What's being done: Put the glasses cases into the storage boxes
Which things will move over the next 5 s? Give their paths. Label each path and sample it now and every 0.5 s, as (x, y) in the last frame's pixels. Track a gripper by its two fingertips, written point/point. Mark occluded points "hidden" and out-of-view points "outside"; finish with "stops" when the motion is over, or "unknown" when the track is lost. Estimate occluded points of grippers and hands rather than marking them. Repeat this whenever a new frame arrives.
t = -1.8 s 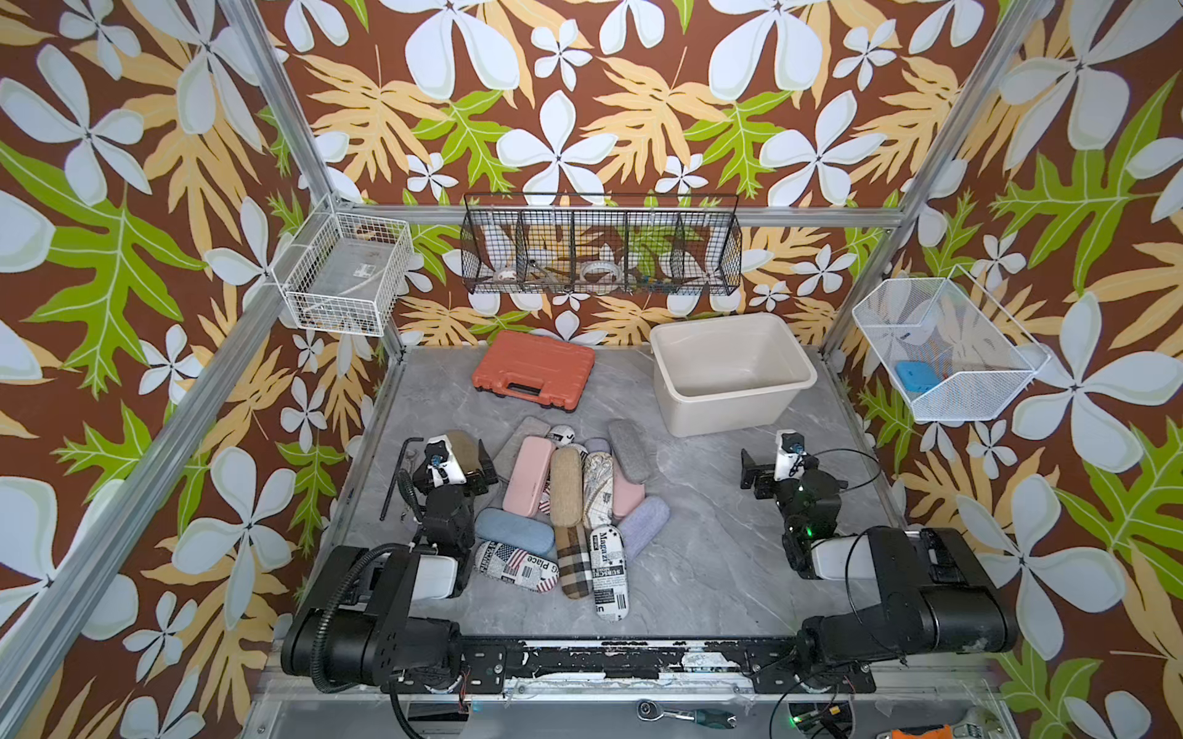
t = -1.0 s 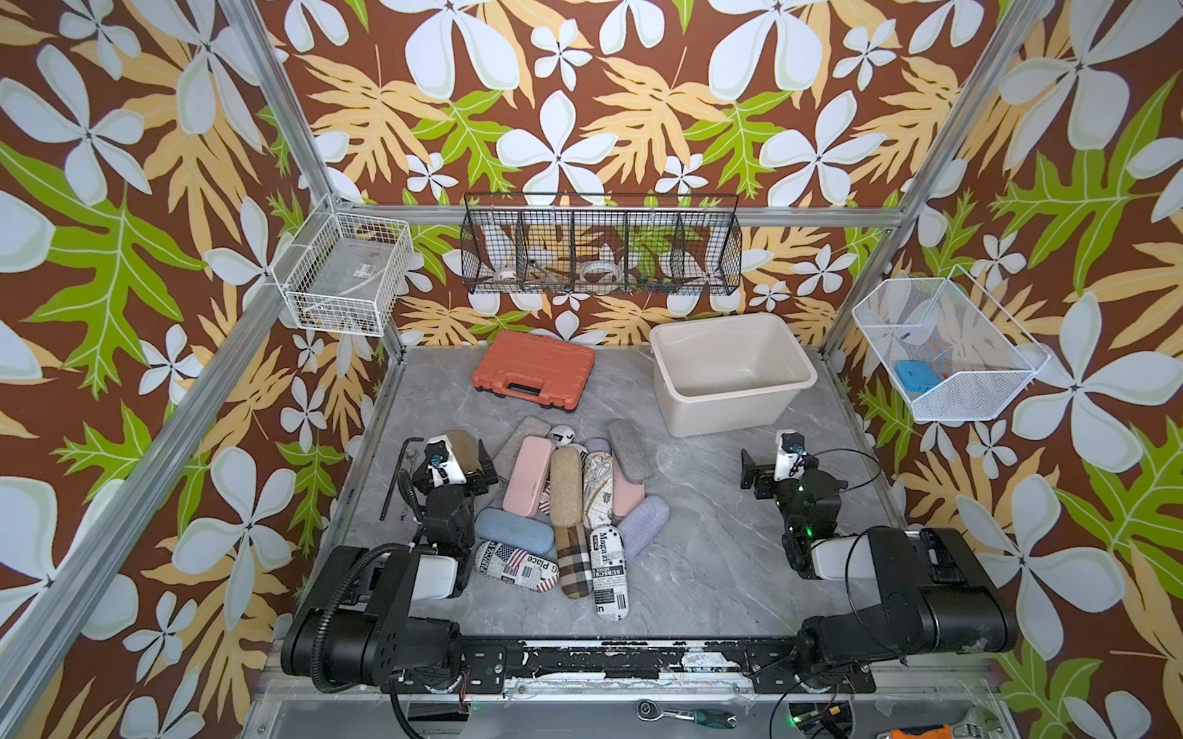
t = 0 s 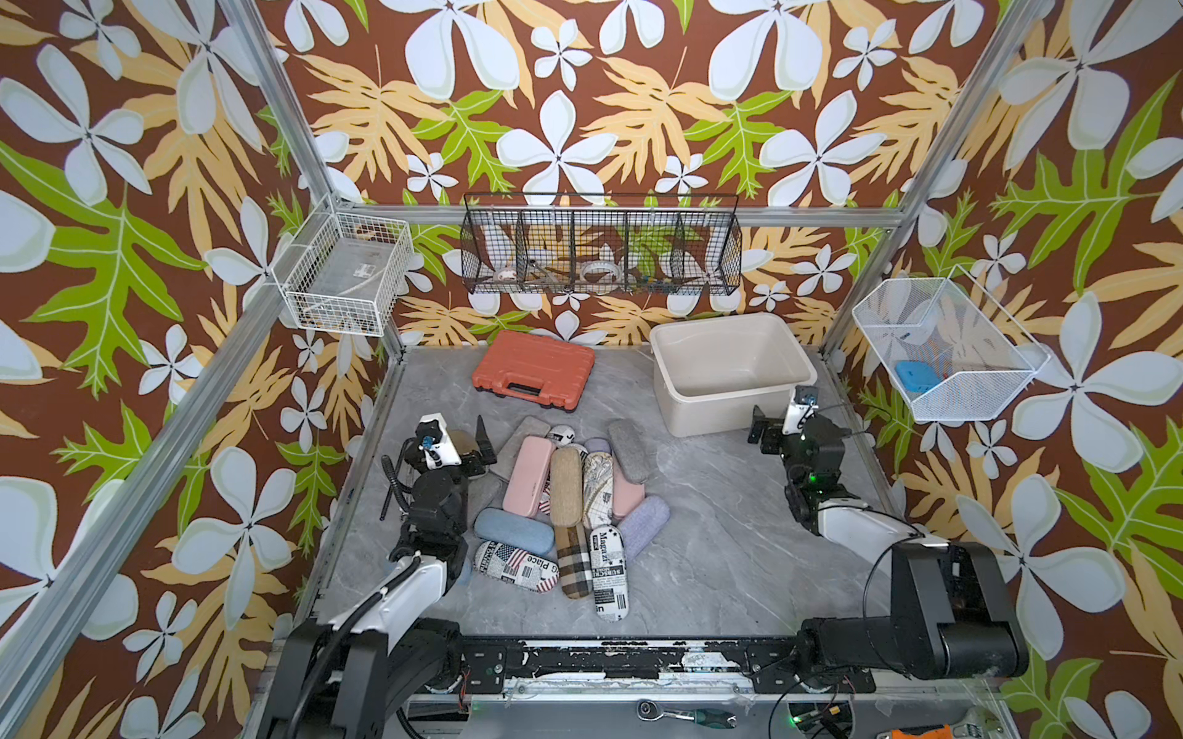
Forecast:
beige plastic storage box: (730, 371) (730, 371) (730, 371) (730, 373) (729, 376) (726, 392) (737, 406) (742, 408) (748, 408) (761, 422) (769, 438)
robot's left gripper: (427, 428)/(478, 419) (401, 445)/(440, 421) (424, 452)/(466, 428) (455, 485)/(494, 460) (460, 487)/(498, 463) (460, 487)/(497, 463) (464, 486)/(500, 462) (467, 486)/(504, 463) (468, 487)/(504, 464) (469, 488)/(505, 464) (493, 489)/(526, 472)
robot's right gripper: (756, 410)/(803, 413) (781, 391)/(811, 406) (745, 384)/(768, 405) (709, 379)/(731, 403) (714, 394)/(727, 407) (746, 411)/(751, 415) (784, 422)/(803, 431) (700, 401)/(732, 406) (679, 409)/(691, 411) (711, 442)/(713, 442) (722, 478)/(725, 477)

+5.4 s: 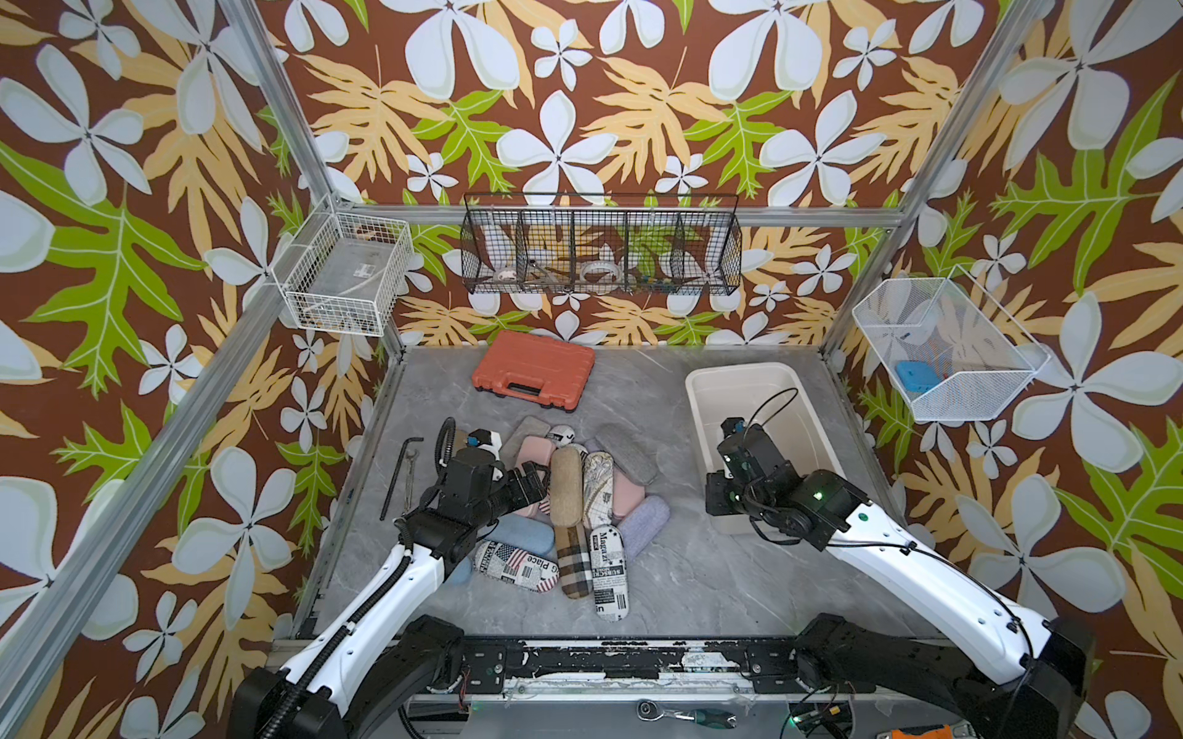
tan fabric glasses case: (567, 486) (567, 486) (567, 486) (568, 484) (569, 482) (571, 475) (585, 467) (589, 462) (584, 464) (581, 464) (585, 449)
robot's left gripper: (515, 485)/(549, 471) (517, 493)/(552, 481) (541, 495)/(581, 489) (542, 508)/(581, 505) (552, 503)/(580, 500) (553, 494)/(581, 491) (585, 487)/(608, 489) (584, 485)/(606, 487) (581, 487)/(602, 488) (578, 488)/(598, 490) (568, 484)/(601, 487)
robot's right gripper: (711, 486)/(712, 486) (708, 483)/(709, 483) (691, 475)/(715, 476) (700, 468)/(725, 468) (697, 465)/(720, 464) (688, 458)/(711, 457) (618, 444)/(642, 442) (587, 451)/(606, 451) (579, 452)/(597, 451) (574, 452)/(594, 451) (573, 453)/(584, 452)

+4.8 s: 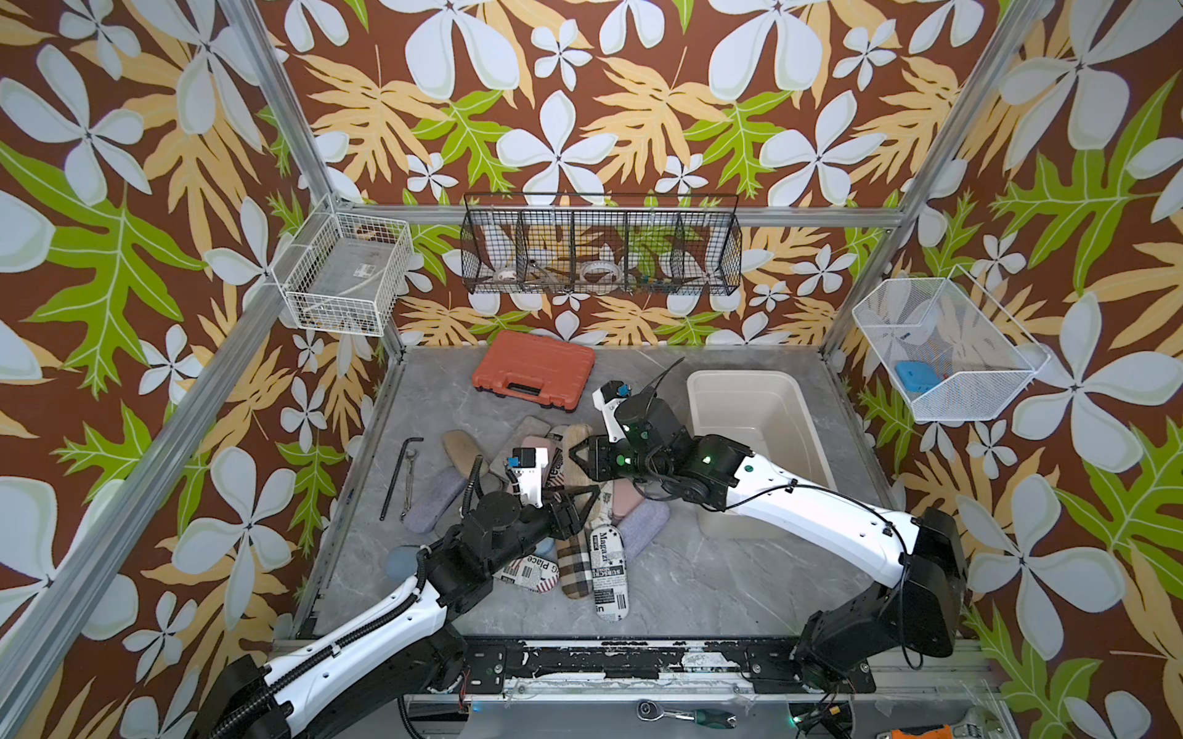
tan fabric glasses case: (579, 466) (595, 425) (637, 432) (680, 438) (714, 444) (719, 446) (724, 450) stops
robot's left gripper: (577, 487)/(598, 489) (541, 490)/(572, 487) (527, 498)/(564, 487) (543, 501)/(583, 490) (552, 497)/(592, 486) (554, 497)/(594, 487) (565, 507)/(604, 498) (592, 570)/(643, 568) (608, 599)/(659, 591) (589, 609)/(638, 598) (588, 609)/(627, 600)
robot's right gripper: (571, 454)/(584, 453) (589, 404)/(601, 403) (752, 385)/(766, 386) (720, 420)/(731, 420) (701, 428)/(714, 428) (696, 425)/(713, 426) (706, 406)/(727, 408) (718, 430)/(748, 432) (719, 457)/(750, 457) (714, 466)/(744, 465) (713, 467)/(740, 466)

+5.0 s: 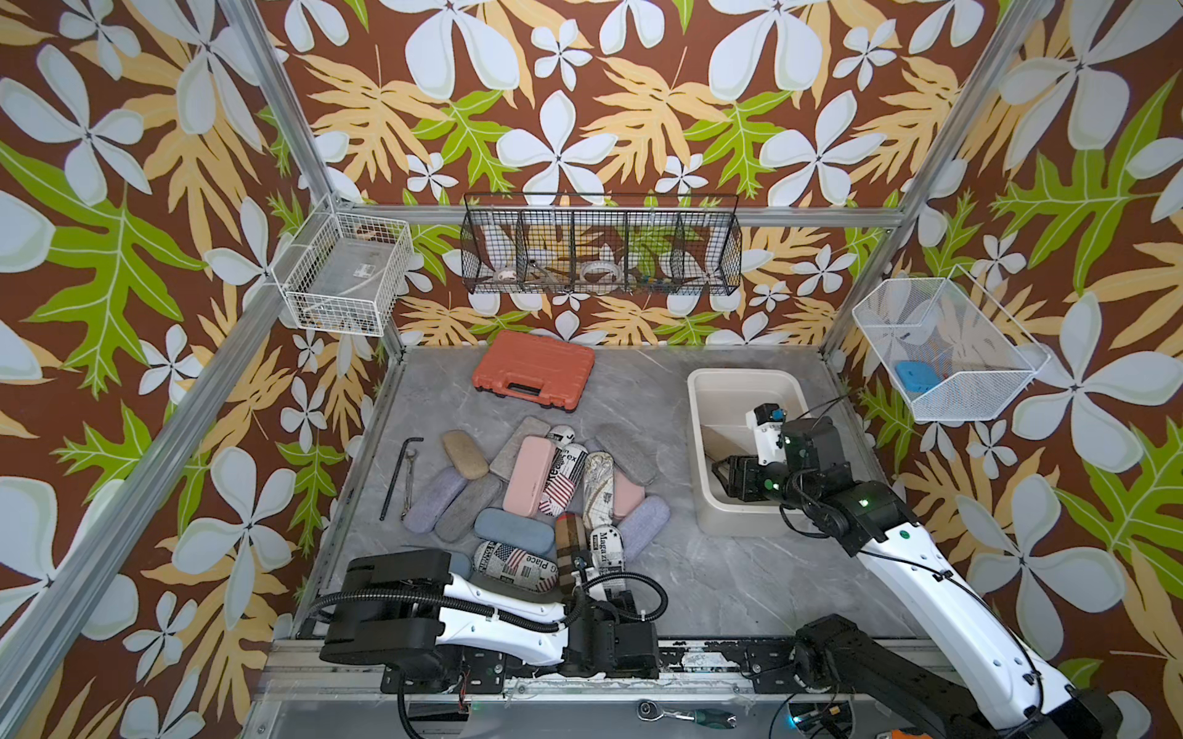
newspaper-print glasses case: (608, 571) (608, 571) (619, 563) (628, 537) (620, 497) (623, 491) (628, 472) (633, 446) (675, 416) (741, 433) (731, 442)
robot's left gripper: (588, 609)/(627, 600) (599, 601)/(635, 596) (609, 595)/(642, 591) (625, 569)/(660, 569) (605, 514)/(635, 517) (614, 508)/(642, 514) (609, 506)/(638, 512) (582, 502)/(621, 510) (538, 514)/(570, 510) (537, 519)/(573, 507) (524, 504)/(560, 487)
robot's right gripper: (713, 467)/(740, 466) (712, 465)/(737, 464) (713, 463)/(737, 462) (709, 449)/(731, 447) (650, 461)/(672, 454) (605, 462)/(626, 456) (603, 457)/(612, 455) (595, 440)/(603, 438) (686, 370)/(696, 370) (732, 409)/(741, 410) (720, 418)/(731, 418)

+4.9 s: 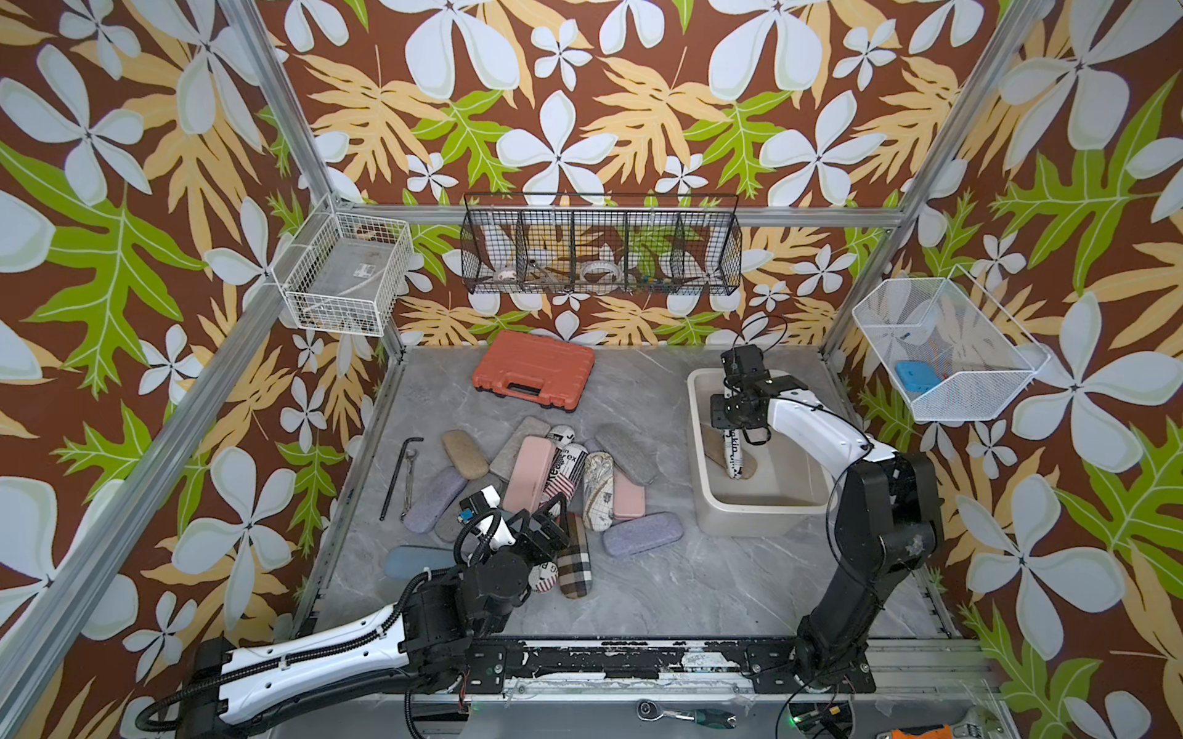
newspaper-print glasses case: (732, 442) (728, 443) (728, 445) (720, 457) (713, 467) stops
brown plaid glasses case: (573, 562) (573, 562) (573, 562) (573, 562) (573, 562) (573, 562) (573, 562) (573, 562) (572, 557) (576, 546) (583, 534)
robot's left gripper: (527, 511)/(562, 496) (538, 492)/(578, 478) (562, 495)/(603, 484) (572, 502)/(609, 492) (567, 506)/(599, 495) (560, 539)/(604, 526) (564, 569)/(607, 555) (562, 576)/(606, 561) (566, 573)/(601, 561) (560, 573)/(597, 564) (577, 559)/(609, 554)
robot's right gripper: (722, 416)/(732, 416) (709, 414)/(728, 414) (710, 418)/(730, 419) (730, 426)/(742, 427) (720, 434)/(732, 435) (712, 425)/(741, 427) (708, 441)/(736, 442) (706, 443)/(733, 444) (707, 447)/(733, 447) (705, 444)/(730, 444) (707, 439)/(728, 439)

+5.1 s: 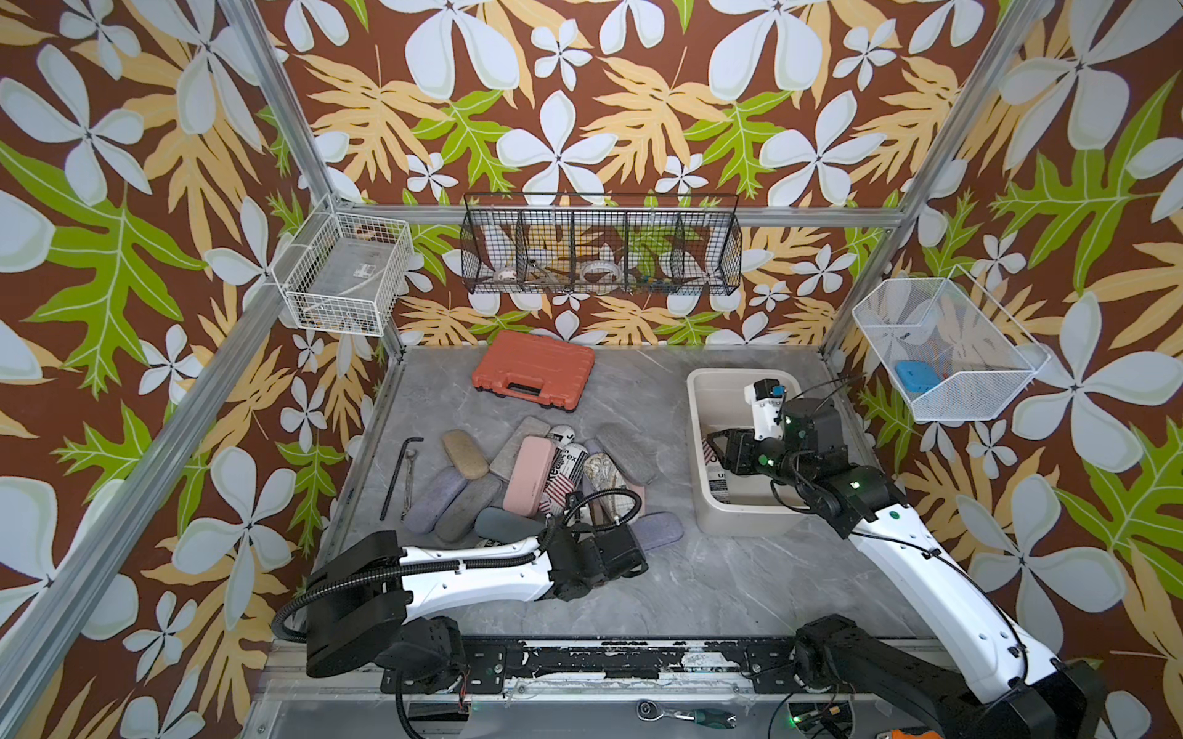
brown plaid glasses case: (584, 532) (601, 495) (628, 464) (638, 465) (632, 442) (684, 417) (741, 416) (754, 423) (749, 438) (749, 438) (758, 454)
robot's left gripper: (577, 558)/(608, 553) (585, 529)/(616, 528) (615, 480)/(647, 486) (629, 479)/(660, 486) (596, 485)/(638, 491) (523, 509)/(554, 498) (513, 521)/(542, 507) (521, 525)/(552, 510) (521, 526)/(552, 511) (522, 530)/(556, 517) (537, 526)/(569, 520)
robot's right gripper: (708, 438)/(729, 438) (695, 439)/(716, 439) (654, 443)/(672, 439) (629, 445)/(642, 442) (622, 424)/(631, 423) (667, 386)/(679, 385) (731, 389)/(744, 389) (746, 396)/(759, 397) (738, 416)/(751, 415) (726, 413)/(747, 413) (719, 419)/(743, 420)

